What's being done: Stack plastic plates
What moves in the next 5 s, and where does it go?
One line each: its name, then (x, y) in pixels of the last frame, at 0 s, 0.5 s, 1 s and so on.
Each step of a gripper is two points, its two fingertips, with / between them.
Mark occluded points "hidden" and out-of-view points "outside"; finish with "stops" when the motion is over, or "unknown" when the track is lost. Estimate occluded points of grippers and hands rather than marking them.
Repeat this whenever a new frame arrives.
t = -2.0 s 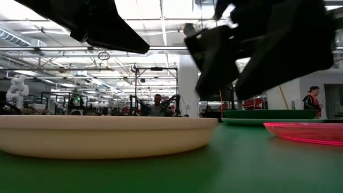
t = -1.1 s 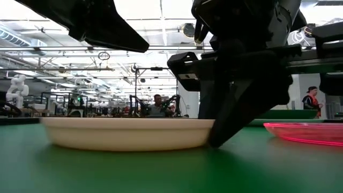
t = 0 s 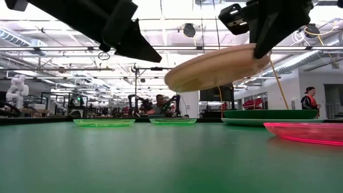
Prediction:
beige plastic plate: (217, 68) (220, 54) (233, 70) (248, 84) (263, 99) (273, 107) (268, 105) (262, 103) (264, 108) hidden hidden
robot's left gripper: (158, 59)/(162, 59) (168, 61)/(171, 62) (142, 54)/(143, 53) (143, 60)/(144, 59) stops
robot's right gripper: (255, 57)/(254, 57) (244, 45)/(243, 45) (246, 66)/(245, 66) (251, 91)/(251, 91) (261, 106)/(261, 106) (265, 108)/(265, 108) (255, 103)/(255, 103) (254, 102)/(254, 101) (253, 101)/(254, 100) (252, 77)/(252, 78) (283, 52)/(273, 57)

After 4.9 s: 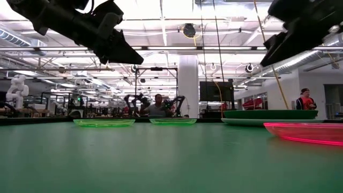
translucent pink plate: (322, 133) (322, 133) (322, 133) (322, 133) (323, 133) (320, 122) (303, 96) (283, 69) (268, 76) (269, 80) (269, 84)
robot's left gripper: (143, 61)/(144, 60) (141, 63)/(142, 61) (146, 78)/(147, 76) (148, 75)/(149, 74) (148, 75)/(149, 74) (148, 75)/(149, 74) (148, 75)/(149, 74) (148, 75)/(149, 74) (148, 75)/(149, 74) (148, 75)/(149, 74) (148, 78)/(149, 77)
robot's right gripper: (271, 59)/(264, 62) outside outside outside outside outside outside (316, 59)/(316, 59) (281, 72)/(281, 72) (275, 75)/(275, 75) (277, 81)/(277, 81)

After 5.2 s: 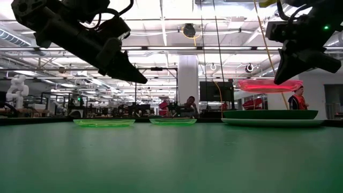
translucent pink plate: (270, 86) (267, 90) (264, 96) (266, 104) (267, 108) hidden hidden hidden hidden hidden hidden
robot's left gripper: (147, 81)/(147, 81) (146, 82)/(146, 81) (145, 80)/(145, 80) (146, 82)/(146, 81) (145, 83)/(146, 82) (145, 84)/(145, 84) (139, 95)/(140, 95) (135, 98)/(138, 98) (125, 107)/(128, 109) (122, 111)/(125, 112) (116, 119)/(119, 122)
robot's right gripper: (276, 81)/(276, 81) (274, 82)/(274, 82) (265, 91)/(265, 91) (264, 101)/(264, 101) (264, 103)/(264, 102) (258, 95)/(258, 93) (260, 74)/(259, 74) (260, 62)/(257, 63) (259, 80)/(254, 78) (254, 77)/(250, 75) (253, 75)/(249, 74)

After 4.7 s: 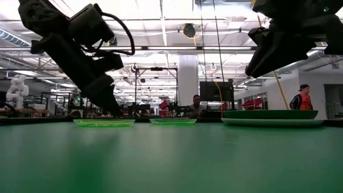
translucent green plate: (104, 123) (104, 123) (107, 123) (128, 106) (153, 80) (179, 53) (189, 48) (192, 46) (194, 44) (195, 45) (202, 48)
robot's left gripper: (120, 114)/(122, 116) (115, 122)/(118, 126) (118, 123)/(118, 123) (135, 108)/(135, 108) (160, 73)/(160, 73) (183, 35)/(183, 35) (183, 32)/(183, 32) (182, 27)/(182, 27) (181, 23)/(180, 23) (180, 23)/(180, 23) (189, 18)/(185, 16)
robot's right gripper: (253, 75)/(248, 74) (253, 75)/(249, 74) (253, 76)/(249, 74) (254, 76)/(249, 74) (259, 81)/(254, 79) (265, 65)/(260, 65) (252, 16)/(247, 18) (236, 16)/(230, 18) (235, 26)/(226, 30) (230, 38)/(228, 38) (231, 39)/(231, 39)

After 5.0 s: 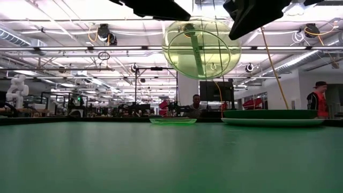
translucent green plate: (202, 48) (211, 55) (227, 69) (242, 82) (252, 91) (263, 100) (269, 105) hidden hidden hidden hidden
robot's left gripper: (189, 18)/(185, 16) (197, 13)/(195, 9) (189, 32)/(193, 27) (180, 60)/(185, 57) (182, 81)/(188, 80) (183, 80)/(188, 80) (183, 80)/(188, 80) (182, 81)/(188, 81) (181, 83)/(186, 83) (178, 86)/(180, 89) (175, 100)/(175, 103)
robot's right gripper: (231, 39)/(231, 39) (234, 43)/(234, 43) (245, 64)/(245, 64) (255, 70)/(255, 70) (269, 78)/(269, 78) (274, 94)/(274, 94) (271, 100)/(271, 99) (259, 85)/(260, 83) (252, 71)/(250, 71) (264, 82)/(259, 81) (263, 80)/(257, 78)

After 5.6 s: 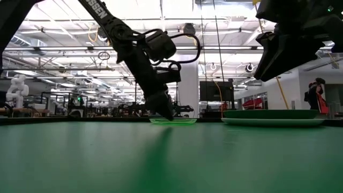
translucent green plate: (173, 122) (173, 121) (172, 121) (182, 108) (193, 96) (198, 93) (202, 91) (206, 92) (208, 94) (217, 91) (229, 85)
robot's left gripper: (172, 115)/(173, 120) (169, 124)/(169, 127) (171, 123)/(171, 123) (180, 105)/(180, 105) (188, 88)/(188, 88) (187, 86)/(187, 86) (192, 83)/(192, 83) (194, 82)/(194, 82) (207, 72)/(205, 75) (207, 56)/(208, 58) (183, 51)/(185, 52)
robot's right gripper: (262, 79)/(257, 78) (262, 79)/(256, 78) (260, 78)/(255, 76) (241, 76)/(236, 73) (238, 85)/(232, 80) (238, 88)/(232, 85) (237, 92)/(234, 90) (235, 94)/(234, 94) (235, 93)/(235, 93) (240, 87)/(240, 87) (253, 68)/(253, 68)

